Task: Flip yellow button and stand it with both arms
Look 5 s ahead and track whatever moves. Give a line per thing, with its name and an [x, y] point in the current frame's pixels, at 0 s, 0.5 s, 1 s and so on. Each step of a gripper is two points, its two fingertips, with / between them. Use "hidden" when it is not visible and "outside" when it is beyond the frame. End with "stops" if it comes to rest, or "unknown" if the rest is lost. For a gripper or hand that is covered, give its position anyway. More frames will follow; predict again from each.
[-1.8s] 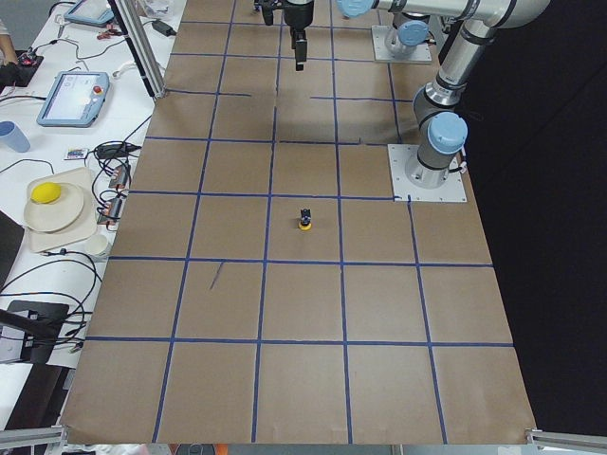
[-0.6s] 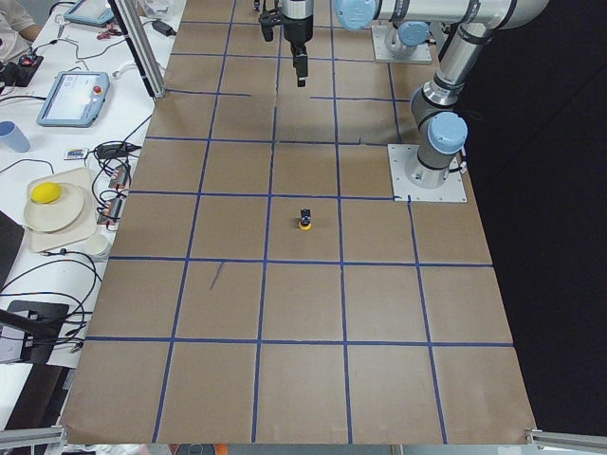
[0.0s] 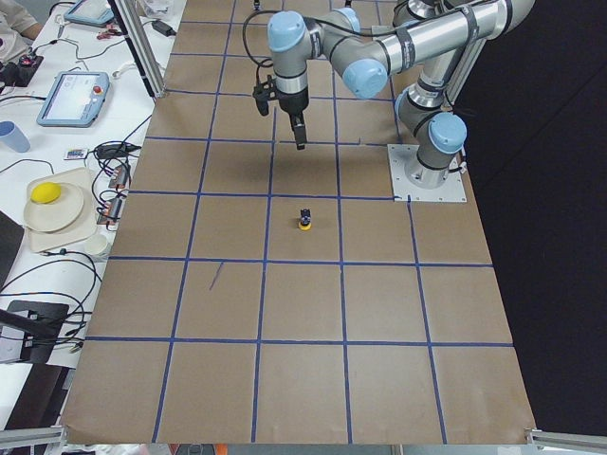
robot's left gripper: [302, 148]/[295, 127] [307, 201]/[304, 175] [312, 221]/[306, 196] [310, 222]/[304, 199] [304, 230]/[300, 208] [304, 229]/[301, 209] [305, 227]/[302, 212] [304, 224]/[302, 213] [301, 213]/[300, 202] [304, 148]/[304, 137] [302, 70]/[301, 56]

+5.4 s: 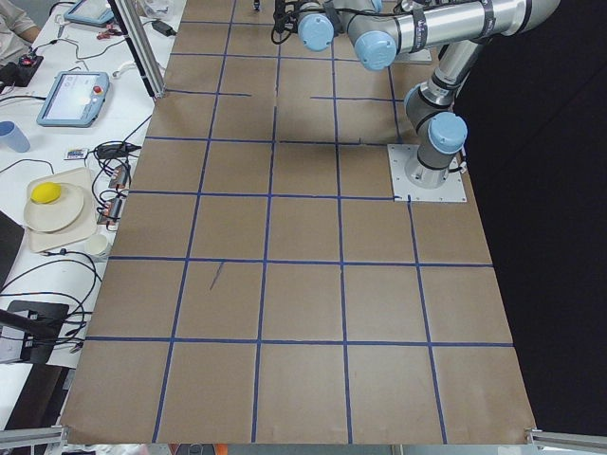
robot's left gripper: [303, 15]/[304, 1] outside outside outside stops

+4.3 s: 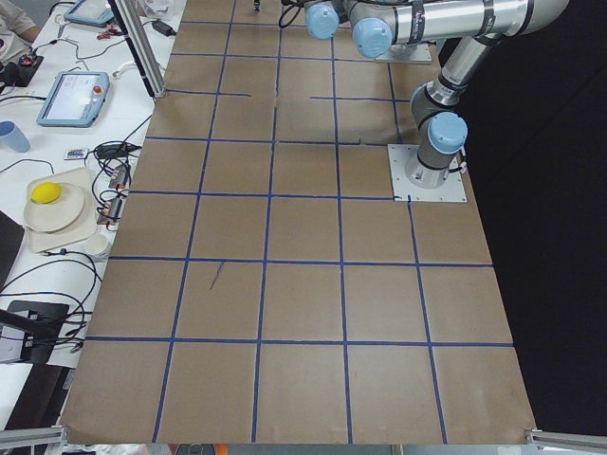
robot's left gripper: outside outside outside outside outside [297, 40]/[295, 9] [291, 82]/[288, 57] [287, 80]/[284, 58] [288, 65]/[289, 46] [286, 70]/[287, 51] [285, 70]/[286, 51]

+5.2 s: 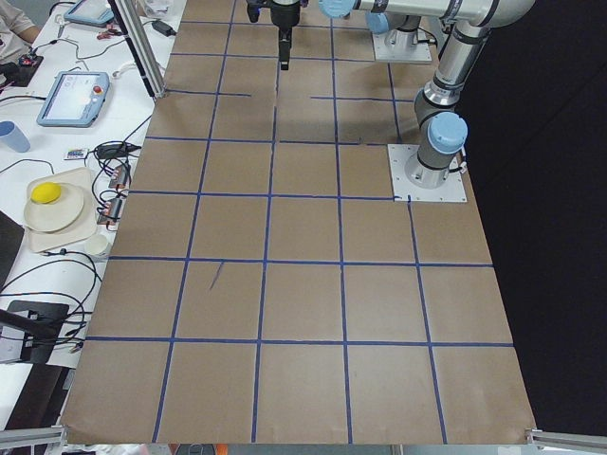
robot's right gripper: outside [306, 2]/outside [309, 2]/outside outside outside outside outside outside stops

